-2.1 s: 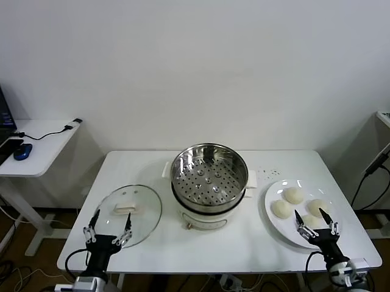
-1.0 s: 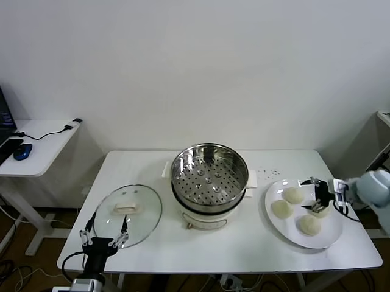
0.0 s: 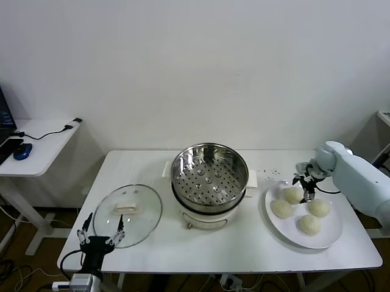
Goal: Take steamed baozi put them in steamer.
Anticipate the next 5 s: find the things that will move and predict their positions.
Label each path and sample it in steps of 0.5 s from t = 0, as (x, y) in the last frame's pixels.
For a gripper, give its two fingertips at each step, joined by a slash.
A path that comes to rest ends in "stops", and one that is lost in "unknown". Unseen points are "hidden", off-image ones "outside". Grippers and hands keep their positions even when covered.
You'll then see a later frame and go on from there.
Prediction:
white steamed baozi: (294, 195) (292, 195) (291, 192) (271, 154) (245, 158) (219, 162) (209, 163) stops
robot's left gripper: (85, 225)/(114, 226) (85, 226)/(114, 228) (85, 229)/(114, 230) (87, 232)/(116, 233) (86, 236)/(115, 237) (83, 240)/(113, 240) (86, 242)/(115, 243) (87, 244)/(116, 245) stops
robot's right gripper: (290, 192)/(296, 211) (289, 196)/(293, 209) (285, 187)/(290, 199) (252, 146)/(263, 156) (208, 148)/(222, 152) (198, 163)/(211, 165) (195, 167)/(214, 170) (203, 153)/(224, 160) (249, 147)/(259, 167) (279, 185)/(285, 205) (280, 204)/(286, 225)

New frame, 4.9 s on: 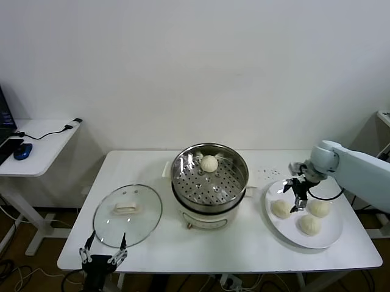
white steamed baozi: (282, 209) (282, 204) (282, 198) (274, 177) (238, 145) (202, 158) (191, 175) (189, 179) stops
robot's left gripper: (88, 244)/(117, 245) (88, 246)/(117, 247) (88, 247)/(117, 248) (94, 245)/(122, 248) (94, 245)/(123, 247) (95, 245)/(123, 246) (93, 245)/(122, 246) (93, 245)/(122, 246) (94, 245)/(123, 246) (91, 249)/(120, 250) (89, 252)/(118, 254)
robot's right gripper: (281, 203)/(286, 223) (277, 207)/(281, 226) (278, 207)/(281, 220) (268, 168)/(270, 182) (222, 142)/(224, 156) (193, 164)/(196, 177) (185, 177)/(188, 191) (188, 171)/(192, 191) (230, 162)/(236, 183) (280, 192)/(288, 214) (303, 218)/(313, 240)

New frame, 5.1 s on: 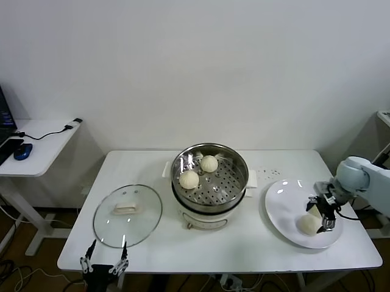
white steamed baozi: (310, 224) (310, 224) (307, 221) (279, 184) (243, 152) (217, 181) (211, 194) stops
robot's left gripper: (89, 253)/(118, 254) (89, 254)/(118, 255) (90, 254)/(119, 255) (90, 253)/(119, 255) (91, 253)/(120, 255) (94, 252)/(122, 253) (94, 253)/(123, 254) (96, 250)/(124, 252) (100, 249)/(128, 251) (98, 252)/(126, 254) (97, 254)/(126, 256)
robot's right gripper: (305, 219)/(314, 241) (302, 223)/(311, 243) (300, 222)/(306, 236) (272, 170)/(283, 181) (221, 157)/(237, 163) (200, 192)/(216, 193) (194, 202)/(215, 203) (202, 179)/(225, 185) (254, 155)/(266, 175) (305, 185)/(312, 205) (317, 201)/(324, 222)

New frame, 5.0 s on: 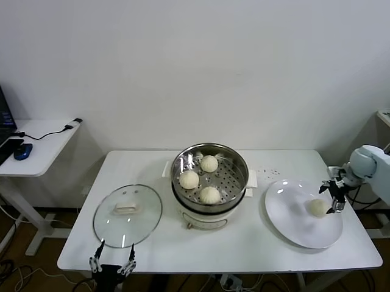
white steamed baozi: (319, 208) (318, 208) (316, 203) (294, 173) (253, 155) (226, 162) (225, 178) stops
robot's left gripper: (97, 254)/(126, 256) (98, 254)/(126, 256) (99, 254)/(126, 256) (100, 253)/(128, 255) (101, 251)/(129, 254) (98, 252)/(127, 255) (99, 253)/(127, 256) (100, 252)/(128, 255) (98, 250)/(127, 253) (96, 248)/(125, 252) (89, 241)/(119, 245)
robot's right gripper: (317, 201)/(324, 222) (313, 205)/(319, 225) (314, 208)/(317, 221) (287, 170)/(289, 182) (239, 149)/(241, 161) (218, 167)/(221, 180) (221, 179)/(224, 191) (220, 174)/(223, 193) (226, 156)/(228, 177) (224, 148)/(216, 169) (244, 143)/(227, 158)

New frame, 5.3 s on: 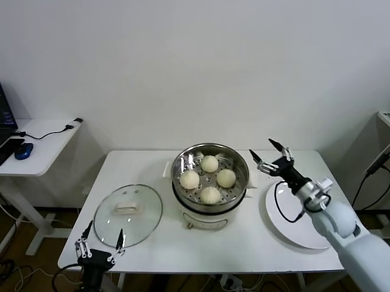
glass lid with white handle: (127, 215) (127, 215) (127, 215) (127, 215) (127, 214) (122, 211) (107, 204) (109, 188) (151, 172) (183, 171) (203, 173)
robot's left gripper: (86, 233)/(114, 241) (103, 216)/(117, 231) (117, 211)/(120, 227) (120, 203)/(122, 218) (119, 198)/(121, 210) (116, 201)/(116, 204) (100, 194)/(101, 195) (88, 175)/(89, 177) (137, 157)/(137, 158) (185, 150)/(185, 152) (197, 158)/(197, 159)
robot's right gripper: (264, 151)/(244, 162) (296, 171)/(274, 177) (309, 186)/(286, 189) (313, 190)/(289, 193) (310, 195)/(286, 198) (310, 196)/(286, 199) (308, 195)/(285, 199) (304, 193)/(282, 198) (308, 195)/(285, 199) (311, 197)/(288, 201) (310, 197)/(288, 201)

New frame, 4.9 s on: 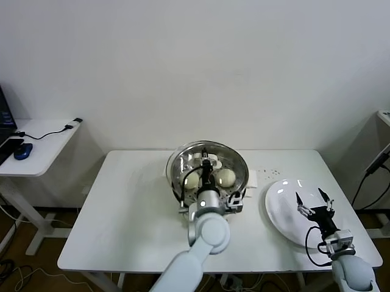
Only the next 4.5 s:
robot's left gripper: (197, 156)/(197, 158) (197, 159)/(197, 161) (200, 159)/(200, 161) (203, 159)/(203, 161) (203, 160)/(203, 161) (205, 158)/(205, 165) (207, 155)/(208, 173) (200, 154)/(205, 172) (156, 158)/(168, 176) (101, 187)/(127, 196)
robot's right gripper: (311, 197)/(288, 201) (311, 197)/(288, 202) (312, 200)/(290, 204) (312, 202)/(289, 206) (312, 203)/(290, 207) (314, 204)/(291, 207) (316, 203)/(293, 207) (317, 203)/(294, 206) (317, 201)/(294, 204) (313, 196)/(290, 200)

